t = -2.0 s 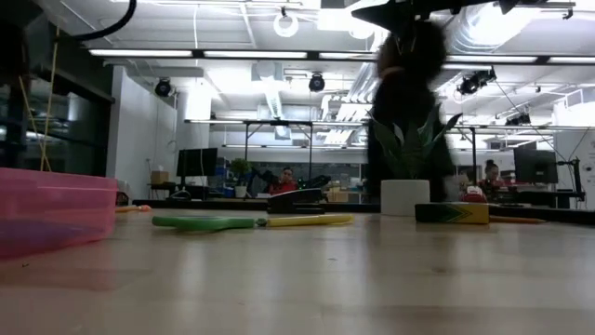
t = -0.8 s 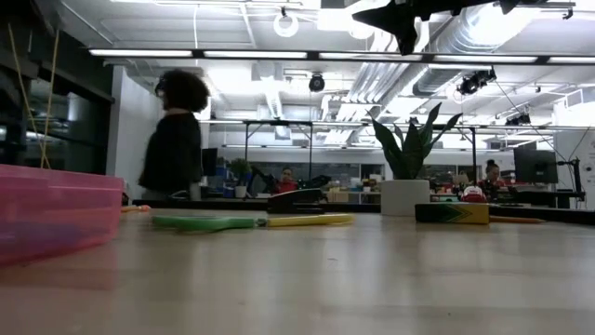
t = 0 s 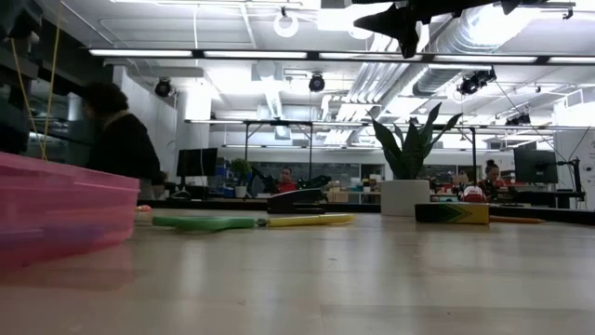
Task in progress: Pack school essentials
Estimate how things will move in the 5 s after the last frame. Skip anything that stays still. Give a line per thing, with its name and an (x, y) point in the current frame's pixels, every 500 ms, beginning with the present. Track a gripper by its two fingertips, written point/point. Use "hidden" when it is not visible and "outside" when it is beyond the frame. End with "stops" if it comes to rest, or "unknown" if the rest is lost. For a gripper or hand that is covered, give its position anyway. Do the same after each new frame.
orange pencil with eraser cap: (115, 209) (115, 209) (115, 209) (115, 209) (115, 209) (115, 209) (115, 209) (134, 183) (162, 143) (190, 103) (220, 11)
robot's left gripper: outside outside outside outside outside (196, 61)/(208, 57) (117, 155)/(134, 158) (100, 187)/(117, 190) (107, 196)/(108, 196) (178, 134)/(178, 134) outside
robot's right gripper: (353, 4)/(353, 24) (352, 5)/(353, 24) (352, 0)/(353, 20) outside/(352, 15) outside/(352, 14) outside/(352, 14) outside/(352, 17) outside/(352, 18) outside/(352, 18) outside/(352, 18) outside/(351, 7)

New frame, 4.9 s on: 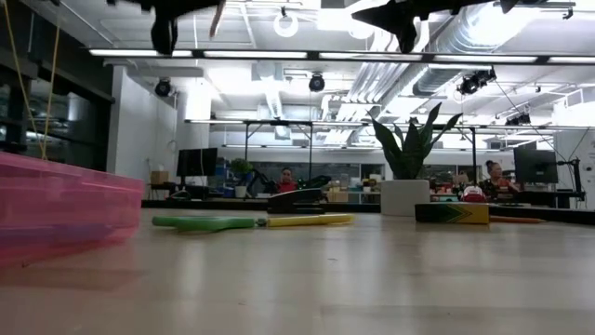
orange pencil with eraser cap: (220, 11) hidden hidden (26, 13) (46, 113) (51, 156) (40, 200) (33, 223) stops
robot's right gripper: outside/(352, 16) outside outside outside outside/(352, 5) outside/(353, 9) outside/(353, 13) outside/(353, 8) outside outside (381, 87)/(392, 103)

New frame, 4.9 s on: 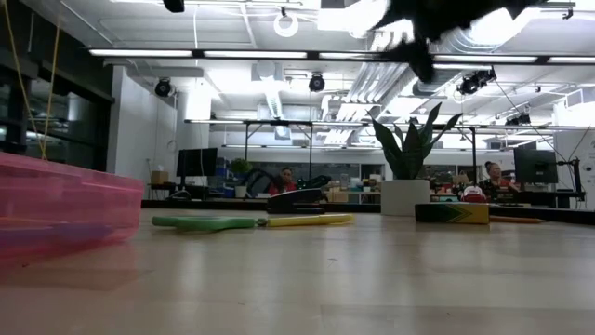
yellow and green crayon box: (452, 213) (452, 213) (452, 213) (450, 213) (447, 213) (443, 213) (430, 208) (397, 154) (360, 67) (342, 45) (303, 51)
robot's right gripper: (359, 39)/(365, 60) (472, 149)/(490, 155) (482, 190)/(502, 203) (476, 192)/(496, 206) (464, 191)/(483, 206) (456, 196)/(474, 211) (456, 206)/(461, 209) (413, 136)/(413, 136) (378, 18)/(378, 18) (360, 8)/(360, 8) (331, 20)/(331, 20)

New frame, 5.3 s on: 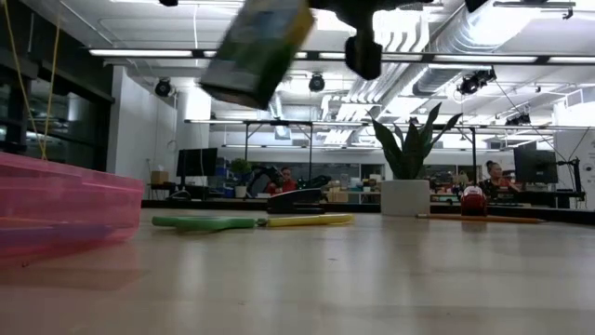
yellow and green crayon box: (258, 49) (159, 52) (60, 55) (32, 84) (44, 148) (48, 194) stops
robot's left gripper: outside outside outside outside outside outside outside outside (243, 38)/(244, 19) (196, 179)/(204, 173) (182, 206)/(189, 202)
robot's right gripper: (281, 1)/(281, 1) outside (40, 11)/(40, 11) (31, 16)/(31, 16) (77, 72)/(93, 105) (184, 68)/(200, 100) (357, 62)/(361, 85) outside outside/(381, 1) outside/(382, 16) (383, 4)/(384, 23)

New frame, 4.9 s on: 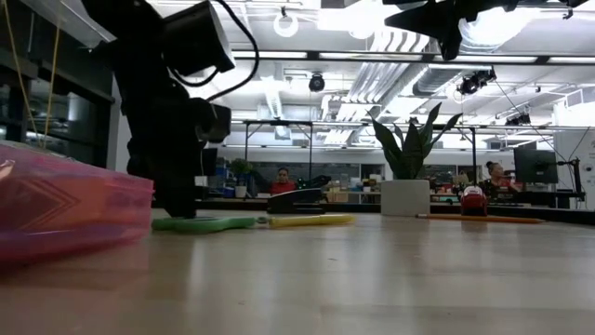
yellow and green crayon box: (48, 194) (48, 194) (48, 194) (48, 194) (48, 194) (48, 194) (48, 194) (48, 194) (48, 194) (57, 193) (68, 192)
green-handled scissors: (223, 222) (227, 223) (226, 222) (222, 126) (218, 29) (166, 6) (101, 3) hidden (17, 25) (22, 55) (29, 93)
yellow pen: (312, 221) (344, 224) stops
robot's left gripper: (182, 202)/(189, 198) (185, 208)/(190, 204) (178, 208)/(183, 208) (175, 198)/(175, 198) (207, 53)/(207, 53) (210, 1)/(210, 1) outside outside outside (76, 61)/(76, 61) (62, 108)/(62, 108)
robot's right gripper: (383, 4)/(384, 22) (383, 6)/(384, 24) (383, 7)/(384, 25) (383, 8)/(384, 26) (383, 7)/(384, 26) (383, 6)/(384, 25) (383, 6)/(384, 25) (383, 7)/(384, 26) (383, 9)/(385, 28) (384, 19)/(387, 37) (384, 21)/(387, 39)

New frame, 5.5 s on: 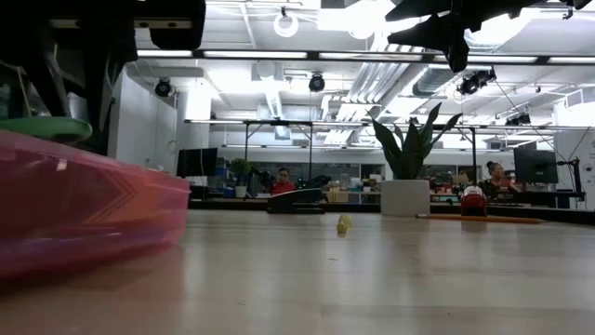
pink translucent pencil box: (82, 207) (82, 207) (82, 207) (83, 206) (85, 206) (86, 206) (87, 206) (113, 206) (122, 206) stops
yellow and green crayon box: (79, 192) (79, 192) (79, 192) (84, 192) (89, 192) (94, 192) (97, 192) (147, 192) (167, 193) stops
green-handled scissors: (35, 130) (45, 155) (46, 160) (50, 161) (53, 162) (56, 163) (58, 163) (93, 168) (106, 170) stops
purple pen: (67, 248) (67, 248) (67, 248) (68, 250) (70, 252) (71, 254) (73, 255) (97, 261) (106, 263) stops
robot's left gripper: (94, 103)/(73, 105) (111, 31)/(73, 30) outside outside (23, 117)/(23, 117) outside outside (86, 84)/(86, 84) (156, 132)/(156, 132) (118, 103)/(118, 103) (145, 135)/(145, 135)

